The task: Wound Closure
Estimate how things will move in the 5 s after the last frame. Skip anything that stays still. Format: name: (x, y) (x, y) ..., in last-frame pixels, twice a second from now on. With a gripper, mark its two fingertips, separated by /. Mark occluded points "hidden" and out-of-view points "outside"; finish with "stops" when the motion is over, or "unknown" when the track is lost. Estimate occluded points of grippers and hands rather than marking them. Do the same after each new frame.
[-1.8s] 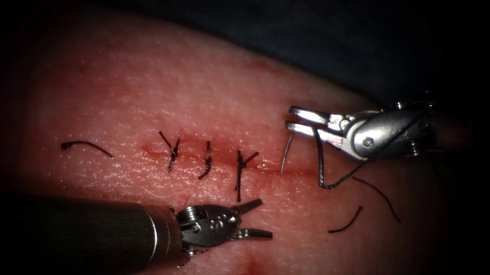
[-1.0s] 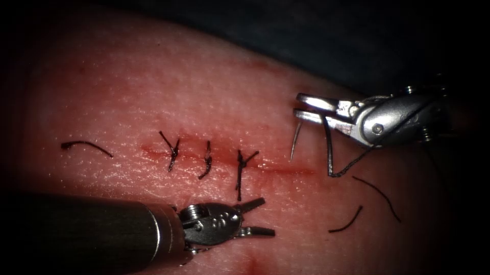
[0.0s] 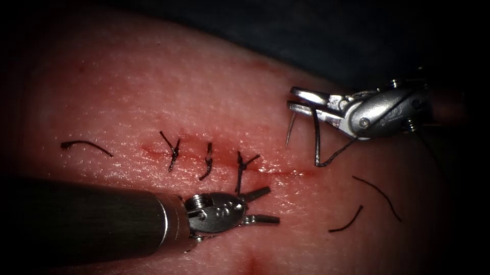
curved suture needle: (304, 130) (298, 134) (294, 135) (289, 137) (285, 145) (278, 163) (270, 181) (264, 190) (263, 193) (270, 183) (276, 173)
black suture thread: (384, 127) (376, 130) (372, 131) (369, 133) (364, 140) (356, 154) (348, 168) (343, 176) (344, 179) (348, 175) (354, 166)
left gripper: (269, 189)/(279, 221) (270, 197)/(279, 226) (270, 201)/(278, 228) (269, 202)/(277, 228) (268, 202)/(276, 229) (266, 202)/(274, 229) (265, 202)/(272, 229) (264, 202)/(271, 230) (263, 202)/(271, 230) (265, 206)/(271, 229) (266, 207)/(272, 226)
right gripper: (291, 90)/(288, 105) (285, 93)/(282, 108) (281, 95)/(277, 110) (277, 96)/(274, 111) (274, 106)/(270, 120) (268, 126)/(264, 139) (262, 146)/(258, 159) (256, 157)/(252, 170) (254, 164)/(250, 176) (261, 148)/(257, 161) (266, 131)/(262, 145)

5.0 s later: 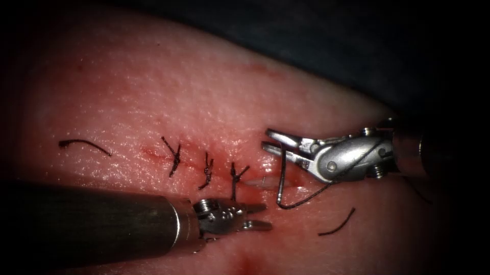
curved suture needle: (276, 173) (279, 167) (267, 167) (257, 180) (257, 183) (258, 179) (258, 174) (259, 170) (257, 187) (255, 207) (253, 212)
black suture thread: (354, 166) (361, 159) (363, 127) (361, 109) (360, 112) (359, 111) (358, 106) (357, 101) (351, 105) (355, 117) (355, 128)
left gripper: (266, 207)/(272, 226) (264, 207)/(270, 227) (258, 208)/(264, 228) (253, 210)/(259, 230) (253, 210)/(258, 227) (253, 209)/(258, 224) (253, 210)/(258, 224) (253, 210)/(257, 224) (252, 212)/(256, 226) stops
right gripper: (266, 131)/(262, 145) (266, 125)/(263, 139) (254, 126)/(250, 138) (244, 143)/(240, 152) (260, 140)/(253, 162) (269, 129)/(261, 157) (261, 122)/(255, 142) (253, 115)/(249, 127) (248, 131)/(244, 143) (247, 156)/(242, 166) (248, 168)/(239, 185)

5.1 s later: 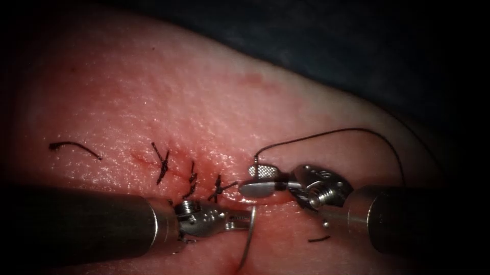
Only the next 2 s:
curved suture needle: (253, 212) (259, 204) (264, 196) (266, 193) (268, 192)
left gripper: (250, 215)/(253, 226) (254, 219)/(255, 233) (259, 222)/(257, 239) (263, 203)/(257, 255) (274, 208)/(270, 252)
right gripper: (249, 170)/(239, 189) (273, 161)/(264, 182) (297, 153)/(289, 175) (300, 154)/(293, 176) (301, 155)/(294, 176)

